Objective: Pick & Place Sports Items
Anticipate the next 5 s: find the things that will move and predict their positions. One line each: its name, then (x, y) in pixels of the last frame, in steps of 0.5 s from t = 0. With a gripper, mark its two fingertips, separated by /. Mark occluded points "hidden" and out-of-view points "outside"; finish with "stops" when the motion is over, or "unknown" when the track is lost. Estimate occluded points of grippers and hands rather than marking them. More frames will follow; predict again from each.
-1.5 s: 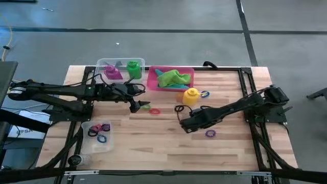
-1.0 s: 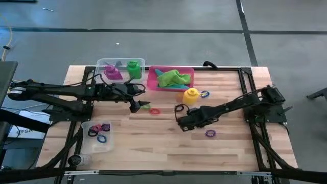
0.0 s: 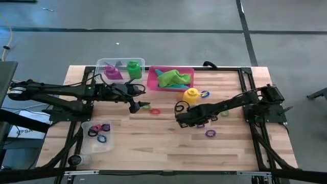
purple hair tie: (200, 125) hidden hidden hidden (191, 110) (183, 110) (168, 108) (164, 113) (163, 117) stops
left gripper: (151, 103)/(146, 93) (150, 102)/(146, 91) (150, 101)/(146, 90) (150, 100)/(145, 90) (148, 98)/(144, 88) (151, 98)/(147, 86) (157, 99)/(154, 85) (159, 108)/(160, 94) (160, 114)/(164, 101) (160, 117)/(165, 103) (158, 122)/(166, 109)
right gripper: (198, 126)/(197, 121) (198, 125)/(197, 122) (199, 125)/(198, 123) (198, 123)/(197, 121) (194, 116)/(194, 114) (184, 111)/(183, 109) (169, 110)/(169, 108) (165, 114)/(165, 113) (164, 118)/(164, 117) stops

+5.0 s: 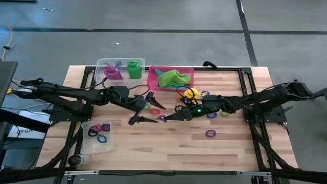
purple hair tie: (162, 118) (163, 117) (164, 116) (165, 116) (165, 116) (165, 116) (164, 116) (164, 116) (148, 115) (127, 116) (100, 129)
left gripper: (158, 122)/(166, 109) (158, 122)/(165, 109) (157, 121)/(165, 108) (159, 119)/(164, 109) (161, 116)/(164, 110) (163, 113)/(164, 110) (163, 112)/(164, 111) (163, 112)/(163, 111) (147, 113)/(147, 112) (125, 117)/(126, 115) (99, 128)/(100, 128)
right gripper: (163, 119)/(163, 117) (164, 119)/(164, 117) (164, 119)/(164, 117) (164, 119)/(164, 117) (164, 119)/(164, 117) (164, 119)/(164, 117) (164, 118)/(164, 117) (164, 118)/(164, 116) (162, 113)/(162, 112) (161, 107)/(161, 106) (160, 103)/(160, 102)

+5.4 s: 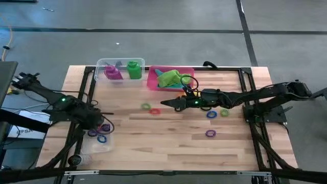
purple hair tie: (93, 132) (101, 131) (103, 131) (103, 131) (103, 131) (103, 131) (103, 131) (103, 131) (103, 131) hidden hidden
red hair tie: (155, 111) (155, 111) (155, 111) (155, 111) (155, 111) (155, 111) (155, 111) (155, 111) (154, 112) (134, 120) (115, 127)
left gripper: (92, 131)/(95, 131) (95, 132)/(103, 129) (106, 125)/(114, 119) (130, 116)/(131, 107) (146, 116)/(147, 107) (152, 113)/(154, 107) (154, 113)/(155, 107) (154, 111)/(155, 109) (153, 112)/(153, 110) (133, 120)/(134, 118) (113, 127)/(115, 125)
right gripper: (160, 103)/(160, 102) (160, 103)/(160, 102) (160, 103)/(160, 102) (161, 102)/(161, 101) (182, 97)/(183, 93) (202, 93)/(204, 88) (202, 94)/(204, 90) (202, 94)/(204, 90) (202, 93)/(204, 88) (195, 94)/(198, 90) (190, 96)/(193, 92)

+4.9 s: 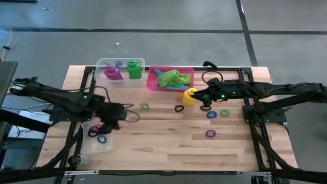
red hair tie: (118, 126) (103, 132) stops
left gripper: (117, 126)/(118, 124) (101, 131)/(103, 130) (99, 133)/(106, 131) (106, 126)/(112, 121) (119, 113)/(123, 107) (133, 104)/(135, 98) (142, 106)/(144, 100) (144, 108)/(146, 103) (144, 107)/(146, 105) (144, 108)/(146, 106) (144, 109)/(145, 108)

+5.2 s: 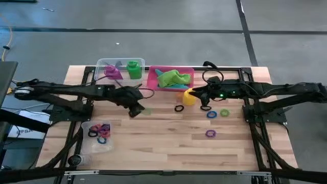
green hair tie: (147, 111) (128, 124) (109, 136) (98, 143) (96, 137) (94, 136) stops
left gripper: (144, 110)/(145, 108) (125, 122)/(126, 121) (106, 134)/(108, 133) (97, 140)/(99, 140) (95, 135)/(97, 134) (91, 134)/(99, 132) (90, 134)/(102, 130) (101, 129)/(111, 123) (127, 115)/(125, 106) (144, 111)/(140, 104) (147, 108)/(144, 102)
right gripper: (189, 93)/(192, 89) (182, 93)/(186, 89) (176, 93)/(180, 89) (169, 94)/(173, 90) (169, 94)/(173, 90) (169, 93)/(174, 89) (176, 90)/(180, 86) (191, 90)/(195, 85) (203, 93)/(207, 88) (206, 96)/(211, 88) (197, 97)/(202, 89)

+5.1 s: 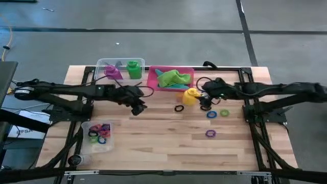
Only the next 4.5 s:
yellow bottle: (191, 97) (191, 97) (190, 97) (185, 99) (173, 101) (159, 98) (154, 97) stops
left gripper: (147, 107)/(145, 102) (147, 109)/(145, 104) (147, 109)/(145, 105) (143, 108)/(142, 104) (135, 105)/(134, 101) (127, 101)/(125, 96) (124, 99)/(122, 94) (125, 99)/(124, 95) (128, 99)/(126, 94) (135, 99)/(133, 91)
right gripper: (195, 97)/(200, 89) (187, 96)/(194, 89) (186, 97)/(192, 91) (182, 98)/(188, 91) (173, 99)/(179, 91) (156, 97)/(162, 90) (150, 96)/(155, 90) (150, 96)/(156, 90) (153, 95)/(157, 87) (159, 90)/(162, 82)

